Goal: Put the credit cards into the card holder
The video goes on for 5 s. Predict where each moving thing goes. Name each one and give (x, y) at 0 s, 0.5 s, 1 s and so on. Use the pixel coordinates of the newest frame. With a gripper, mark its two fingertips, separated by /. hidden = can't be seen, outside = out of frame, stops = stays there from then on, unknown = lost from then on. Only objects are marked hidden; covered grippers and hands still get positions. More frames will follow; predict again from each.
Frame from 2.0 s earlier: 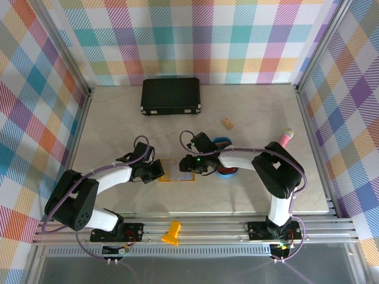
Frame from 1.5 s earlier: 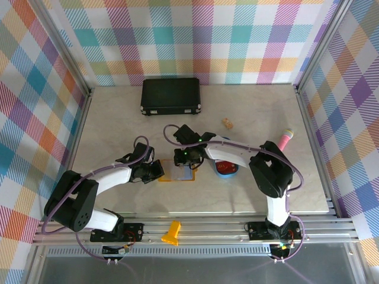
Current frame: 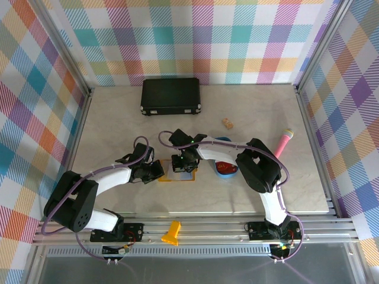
robot's left gripper: (161, 174)/(161, 174) (160, 175)/(161, 174) (150, 174)/(158, 170) (147, 174)/(157, 169) (148, 174)/(157, 170) (152, 173)/(157, 170) (159, 171)/(162, 169) stops
robot's right gripper: (178, 171)/(178, 171) (179, 166)/(184, 166) (180, 164)/(187, 165) (179, 163)/(187, 163) (179, 164)/(187, 165) (177, 165)/(184, 164) (174, 165)/(181, 165) stops

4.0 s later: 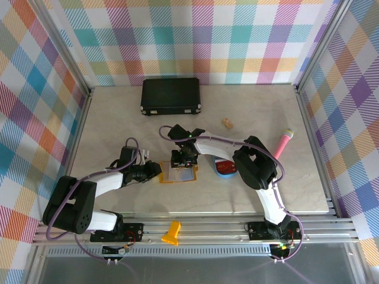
robot's right gripper: (176, 167)/(182, 167) (174, 167)/(180, 167) (174, 167)/(180, 167) (175, 168)/(181, 167) (174, 169)/(181, 168) (175, 170)/(182, 169) (175, 171)/(181, 170) (173, 170)/(178, 170) (171, 171)/(176, 170) (171, 171)/(175, 171) (177, 166)/(185, 165)

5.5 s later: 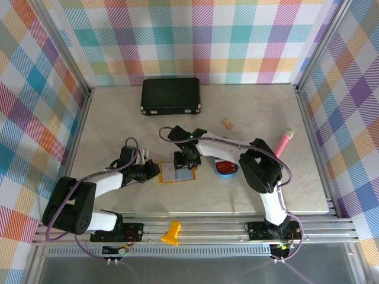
robot's left gripper: (160, 171)/(161, 171) (160, 171)/(161, 171) (160, 171)/(161, 171) (160, 171)/(161, 171) (159, 171)/(160, 171) (158, 172)/(160, 171) (154, 173)/(157, 171) (160, 178)/(161, 177) (168, 179)/(169, 179) stops
robot's right gripper: (180, 168)/(188, 166) (181, 169)/(189, 168) (180, 169)/(188, 167) (175, 170)/(183, 169) (171, 172)/(178, 172) (169, 172)/(175, 172) (169, 172)/(174, 172) (168, 171)/(174, 172) (167, 172)/(173, 172) (167, 172)/(173, 173) (169, 168)/(176, 169)

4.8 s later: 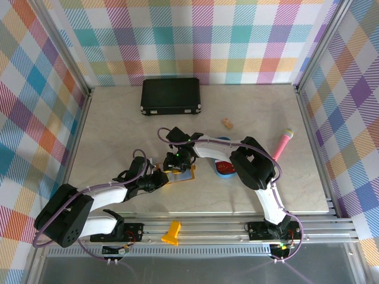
robot's left gripper: (168, 180)/(168, 179) (168, 180)/(168, 179) (168, 179)/(168, 179) (168, 179)/(168, 179) (164, 180)/(167, 178) (156, 181)/(159, 180) (151, 183)/(154, 182) (151, 180)/(153, 179) (153, 166)/(157, 165) (165, 149)/(170, 151) (172, 154)/(178, 160)
robot's right gripper: (167, 171)/(173, 171) (174, 166)/(181, 166) (172, 164)/(179, 165) (171, 165)/(177, 165) (167, 167)/(173, 167) (162, 168)/(168, 168) (160, 169)/(166, 170) (160, 166)/(167, 166) (199, 140)/(206, 139) (224, 158)/(229, 144) (228, 165)/(227, 151)

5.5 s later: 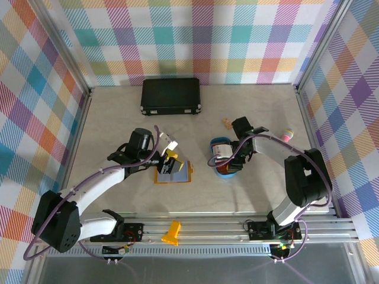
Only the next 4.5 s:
red credit card: (226, 167) (226, 167) (224, 162) (224, 163) (224, 163) (225, 164) (226, 166) (226, 167) (226, 163) (225, 159)
robot's right gripper: (230, 168)/(227, 154) (228, 169)/(225, 155) (226, 164)/(225, 154) (226, 161)/(225, 155) (226, 160)/(226, 155) (227, 158)/(226, 156) (229, 164)/(227, 156) (228, 171)/(225, 158) (226, 163)/(225, 153) (226, 156)/(226, 151)

